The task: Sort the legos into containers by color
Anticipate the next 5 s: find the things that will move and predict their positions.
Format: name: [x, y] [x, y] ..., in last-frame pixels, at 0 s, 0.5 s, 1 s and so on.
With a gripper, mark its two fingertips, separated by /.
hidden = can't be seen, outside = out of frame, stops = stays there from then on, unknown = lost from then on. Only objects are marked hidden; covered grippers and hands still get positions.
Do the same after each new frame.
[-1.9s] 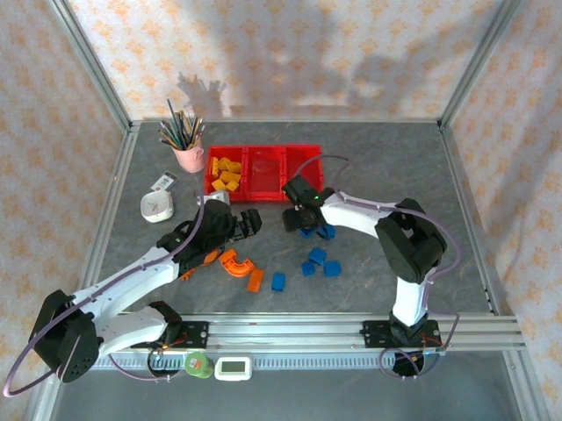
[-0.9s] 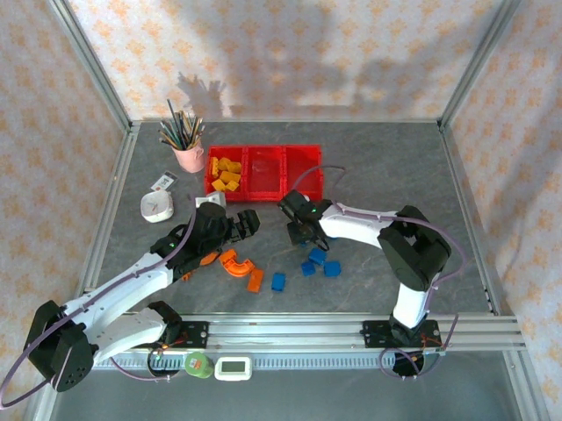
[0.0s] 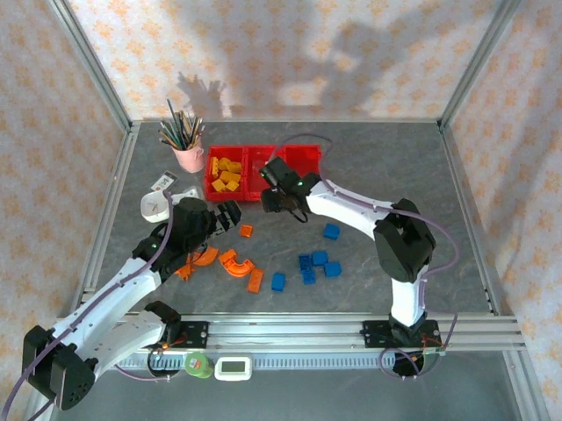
blue hollow lego brick: [305, 261] [305, 261] [303, 261] [301, 261] [300, 261] [301, 262] [291, 255] [285, 250] stops
blue lego brick: [320, 258] [320, 258] [318, 260] [317, 262] [317, 262] [317, 263] hidden hidden hidden hidden [263, 166]
robot's left gripper: [207, 220]/[234, 207] [217, 225]/[244, 215] [227, 228]/[254, 220] [228, 227]/[255, 220] [228, 228]/[255, 220] [228, 228]/[255, 220] [228, 228]/[255, 220] [224, 222]/[251, 214] [198, 210]/[226, 196] [204, 208]/[232, 197] [236, 221]/[263, 217]
robot's right gripper: [269, 201]/[282, 198] [302, 237]/[322, 234] [312, 250]/[330, 249] [312, 252]/[325, 251] [311, 250]/[323, 250] [309, 258]/[328, 255] [313, 262]/[328, 258] [289, 227]/[302, 224] [258, 175]/[272, 173] [267, 175]/[290, 172] [310, 211]/[342, 215]

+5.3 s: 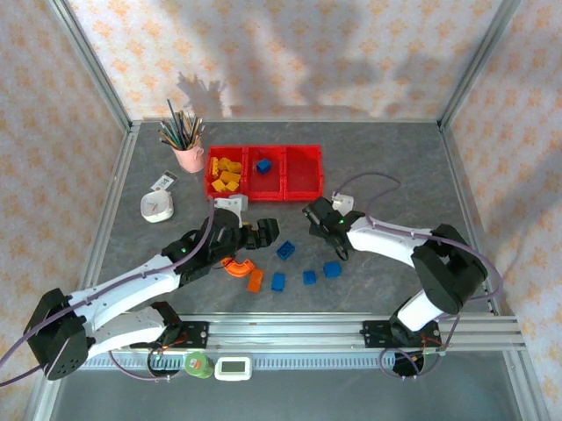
robot's left gripper: [248, 224]/[275, 222] [250, 226]/[277, 224] [241, 221]/[269, 218] [208, 209]/[237, 200] [204, 211]/[233, 201] [212, 213]/[239, 204] [221, 230]/[247, 221] [218, 232]/[244, 221] [218, 232]/[244, 221] [211, 222]/[239, 211] [200, 210]/[228, 198]
robot's right gripper: [322, 223]/[349, 230] [322, 225]/[338, 229] [307, 209]/[319, 211] [261, 174]/[273, 174] [256, 166]/[275, 164] [265, 197]/[290, 192] [276, 246]/[301, 235] [276, 251]/[299, 241] [280, 248]/[293, 242] [266, 213]/[280, 209] [256, 169]/[269, 168]

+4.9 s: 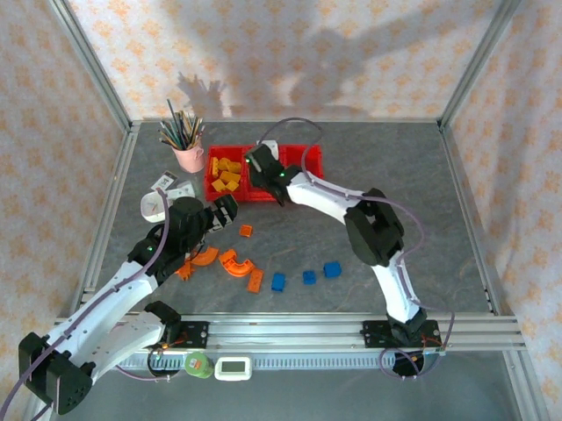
blue lego brick: [278, 282] [278, 282] [278, 282] [278, 282] hidden hidden hidden hidden hidden hidden [261, 174]
robot's left gripper: [200, 211]/[228, 199] [201, 209]/[229, 198] [208, 213]/[235, 203] [215, 228]/[241, 217] [216, 235]/[241, 224] [216, 234]/[241, 224] [216, 234]/[241, 224] [204, 222]/[231, 212] [200, 215]/[228, 204] [206, 213]/[233, 203] [237, 225]/[264, 220]
robot's right gripper: [257, 172]/[270, 171] [254, 171]/[274, 168] [262, 202]/[288, 195] [271, 254]/[295, 242] [268, 280]/[288, 270] [271, 278]/[283, 274] [271, 273]/[280, 271] [264, 205]/[273, 204] [258, 166]/[271, 166] [269, 171]/[294, 170] [317, 224]/[346, 227]

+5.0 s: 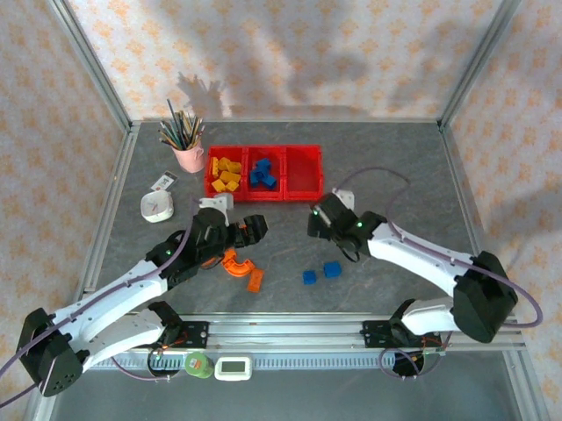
blue lego brick: [332, 269] [332, 269] hidden hidden hidden hidden [273, 168] stops
robot's left gripper: [237, 225]/[263, 220] [253, 235]/[279, 232] [253, 235]/[279, 231] [250, 230]/[276, 226] [219, 213]/[245, 205] [207, 209]/[234, 199] [213, 211]/[239, 201] [235, 231]/[259, 223] [239, 240]/[262, 232] [236, 238]/[259, 229] [225, 227]/[251, 218]
robot's right gripper: [316, 223]/[346, 226] [319, 265]/[346, 269] [324, 267]/[340, 268] [315, 247]/[328, 247] [275, 187]/[288, 187] [260, 163]/[278, 162] [278, 180]/[302, 178] [294, 248]/[321, 244] [298, 273]/[322, 271] [303, 272]/[312, 271] [290, 246]/[298, 245]

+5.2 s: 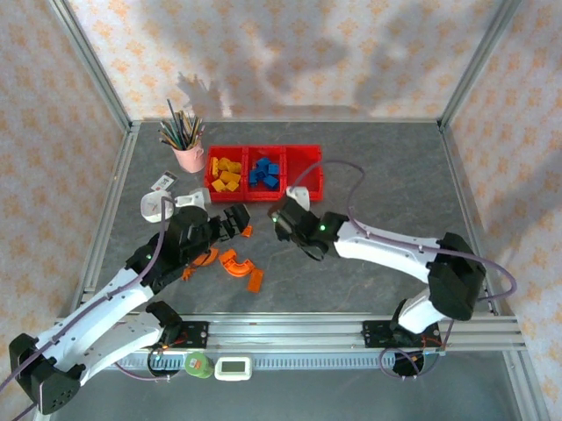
robot's left gripper: [217, 219]/[243, 209] [204, 210]/[231, 199] [204, 208]/[232, 197] [199, 220]/[227, 208] [192, 231]/[218, 217] [187, 236]/[213, 221] [187, 237]/[214, 223] [191, 238]/[217, 224] [197, 232]/[223, 219] [221, 213]/[246, 203] [225, 203]/[251, 193]
robot's right gripper: [283, 221]/[291, 221] [258, 168]/[265, 168] [253, 165]/[271, 163] [247, 211]/[270, 204] [236, 225]/[260, 221] [238, 224]/[256, 222] [241, 227]/[255, 225] [246, 227]/[255, 226] [256, 225]/[264, 224] [298, 177]/[307, 178] [294, 161]/[311, 162]

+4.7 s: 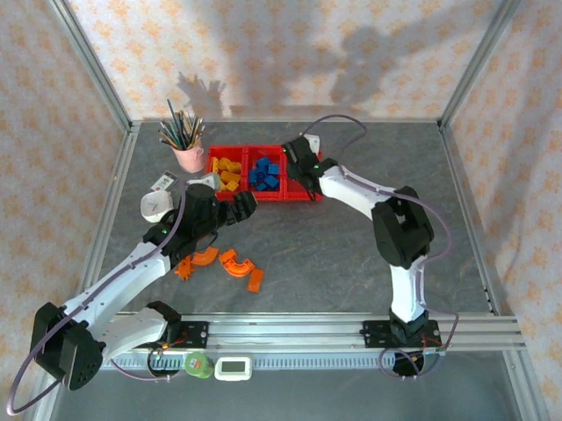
orange arch lego: [239, 268] [239, 268] [239, 268] [239, 268] [240, 266] [241, 265] [243, 252] [276, 202] [297, 166] [301, 175] [303, 176]
robot's left gripper: [225, 208]/[251, 198] [219, 201]/[245, 191] [194, 219]/[221, 207] [182, 231]/[208, 215] [179, 233]/[205, 217] [177, 234]/[204, 218] [178, 234]/[204, 218] [191, 229]/[218, 215] [212, 215]/[239, 204] [214, 210]/[241, 200] [197, 220]/[223, 207]
robot's right gripper: [297, 165]/[307, 167] [289, 174]/[308, 174] [253, 240]/[275, 229] [238, 270]/[252, 250] [236, 277]/[246, 255] [241, 269]/[246, 256] [243, 260]/[248, 249] [267, 211]/[274, 205] [292, 170]/[301, 167] [291, 160]/[308, 157] [273, 207]/[295, 202]

